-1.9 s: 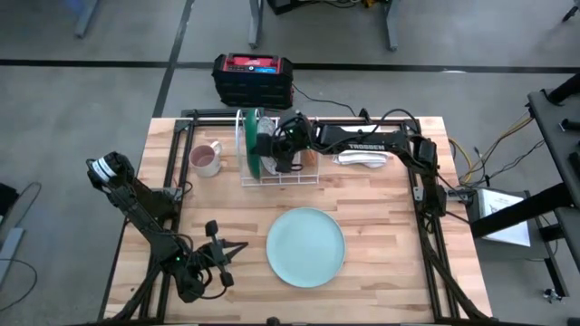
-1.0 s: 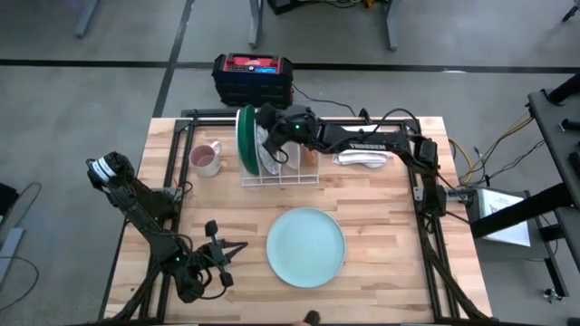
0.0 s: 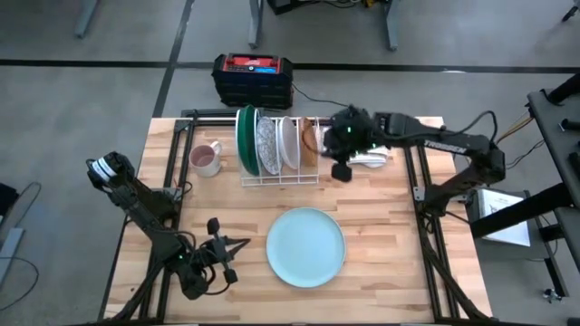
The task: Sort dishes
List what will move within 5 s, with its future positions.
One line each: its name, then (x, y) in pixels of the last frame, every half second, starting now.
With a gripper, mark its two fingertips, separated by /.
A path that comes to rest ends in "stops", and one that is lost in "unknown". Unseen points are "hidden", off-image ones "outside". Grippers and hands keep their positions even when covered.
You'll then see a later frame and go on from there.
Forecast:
light blue plate: (305, 247) (305, 247) (305, 247) (305, 247) (305, 247) (308, 246) (312, 239) (317, 231) (319, 171) (299, 145) (275, 129)
robot's left gripper: (250, 240)/(250, 240) (257, 245)/(257, 245) (263, 249)/(263, 249) (267, 241)/(267, 241) (268, 243)/(268, 243) (270, 243)/(270, 243) (270, 242)/(270, 242) (267, 244)/(267, 244) stops
robot's right gripper: (321, 154)/(321, 154) (327, 177)/(327, 177) (333, 184)/(333, 184) (338, 207)/(340, 204) (333, 217)/(337, 211) (330, 220)/(335, 214) (317, 227)/(318, 224) (324, 209)/(324, 209) (342, 157)/(342, 157) (327, 135)/(327, 135) (287, 135)/(287, 135)

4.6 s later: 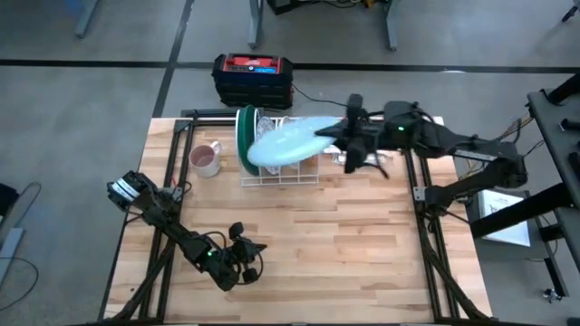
light blue plate: (295, 141) (270, 126) (274, 111) (277, 115) (273, 120) (269, 124) (266, 127) (253, 130) (245, 132) stops
robot's left gripper: (267, 246)/(267, 246) (266, 246)/(266, 246) (265, 244)/(265, 244) (264, 244)/(264, 244) (264, 243)/(264, 243) (265, 244)/(265, 244) (265, 244)/(265, 244) (265, 244)/(265, 244) (265, 244)/(265, 244) (265, 243)/(265, 243) (269, 234)/(269, 234)
robot's right gripper: (318, 135)/(318, 135) (281, 136)/(281, 136) (280, 130)/(280, 130) (283, 130)/(283, 130) (277, 138)/(277, 138) (272, 139)/(272, 139) (272, 138)/(271, 138) (270, 136)/(268, 135) (270, 135)/(268, 134) (291, 106)/(291, 102) (310, 128)/(310, 128)

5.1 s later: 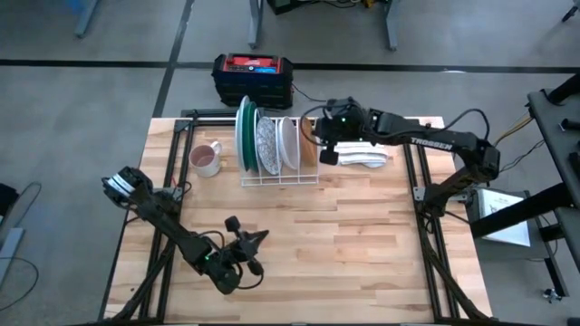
robot's left gripper: (269, 232)/(269, 232) (264, 207)/(264, 207) (259, 183)/(259, 183) (253, 163)/(253, 163) (253, 159)/(253, 159) (279, 217)/(279, 217) (275, 223)/(275, 223) (258, 214)/(258, 214) (243, 200)/(243, 200) (239, 197)/(239, 197) (219, 165)/(219, 165)
robot's right gripper: (311, 133)/(311, 132) (317, 140)/(317, 140) (330, 140)/(330, 140) (331, 139)/(331, 139) (331, 139)/(331, 139) (322, 154)/(322, 154) (334, 170)/(334, 170) (356, 177)/(356, 176) (366, 186)/(366, 186) stops

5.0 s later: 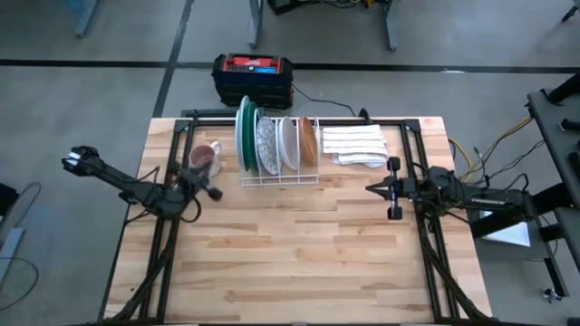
robot's left gripper: (219, 165)/(219, 165) (199, 144)/(199, 144) (192, 130)/(192, 130) (182, 116)/(182, 116) stops

